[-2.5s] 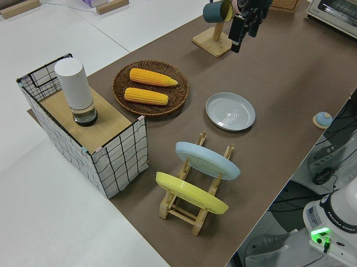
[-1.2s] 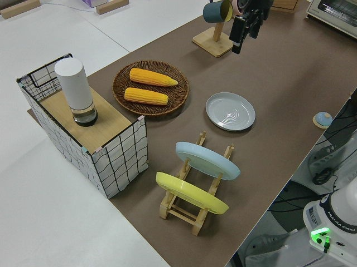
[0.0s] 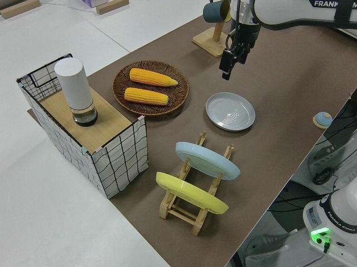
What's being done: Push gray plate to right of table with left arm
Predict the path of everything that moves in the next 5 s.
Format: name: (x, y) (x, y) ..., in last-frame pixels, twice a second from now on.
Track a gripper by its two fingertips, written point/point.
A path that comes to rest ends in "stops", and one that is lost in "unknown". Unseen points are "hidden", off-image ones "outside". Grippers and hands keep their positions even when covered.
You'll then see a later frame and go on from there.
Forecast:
gray plate: (230, 112) (230, 112) (230, 112) (230, 112) (230, 112) (231, 112) (231, 112) (232, 111) (235, 109) (238, 108) (245, 102)
black robot gripper: (225, 79)/(242, 63) (218, 94)/(234, 79) (215, 106)/(231, 90) (216, 116)/(231, 101) (216, 129)/(231, 113) (217, 132)/(231, 118) (219, 132)/(231, 119) (221, 131)/(230, 121) (223, 128)/(231, 120) (226, 124)/(231, 119) (234, 117)/(237, 114)

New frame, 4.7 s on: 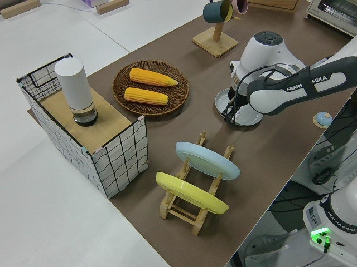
gray plate: (239, 107) (250, 98) (260, 90) (269, 81) (279, 75) (289, 69) (298, 64) (303, 60) (307, 57) (310, 55) (310, 55)
black robot gripper: (228, 122)/(231, 119) (239, 113)/(242, 110) (250, 104)/(253, 101) (261, 95)/(264, 93) (272, 88)/(274, 85) (283, 83)/(285, 80) (293, 77)/(296, 74) (299, 73)/(301, 70) (303, 70)/(305, 67) (304, 68)/(308, 64) (302, 69)/(309, 60)

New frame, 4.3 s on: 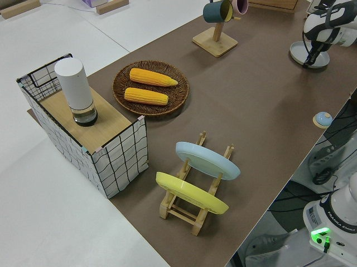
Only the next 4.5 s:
black robot gripper: (305, 67)/(307, 65) (303, 69)/(309, 61) (301, 70)/(310, 58) (287, 65)/(297, 53) (273, 60)/(284, 48) (260, 62)/(273, 49) (246, 64)/(262, 50) (236, 65)/(254, 50) (233, 61)/(253, 47) (230, 57)/(251, 44)

